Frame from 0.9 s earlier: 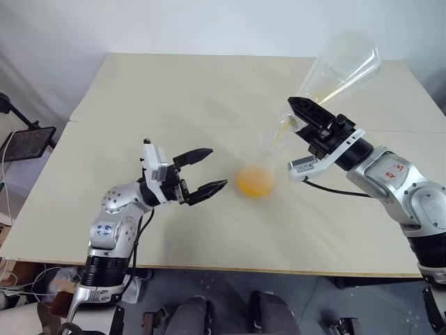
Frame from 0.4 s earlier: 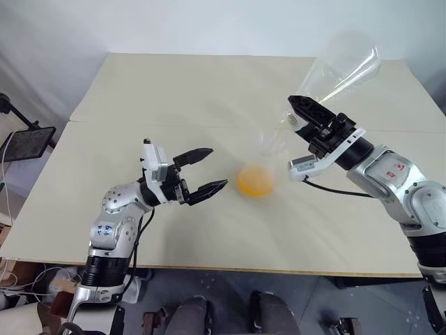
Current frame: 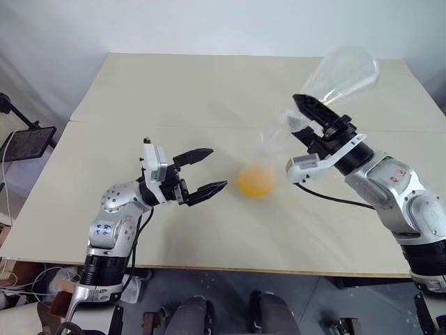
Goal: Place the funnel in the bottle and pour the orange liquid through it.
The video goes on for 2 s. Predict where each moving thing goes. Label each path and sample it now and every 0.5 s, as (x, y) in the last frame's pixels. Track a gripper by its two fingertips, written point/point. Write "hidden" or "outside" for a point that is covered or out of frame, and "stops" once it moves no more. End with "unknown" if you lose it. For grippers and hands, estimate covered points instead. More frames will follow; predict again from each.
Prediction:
large clear plastic flask: (332, 85) (393, 117) (398, 132) (402, 147) (405, 156)
left gripper: (213, 150)/(227, 182) (210, 152)/(223, 184) (209, 152)/(221, 184) (207, 153)/(219, 184) (204, 154)/(215, 185)
right gripper: (293, 96)/(288, 126) (389, 86)/(400, 101) (404, 102)/(414, 116) (420, 118)/(429, 132) (434, 135)/(445, 149)

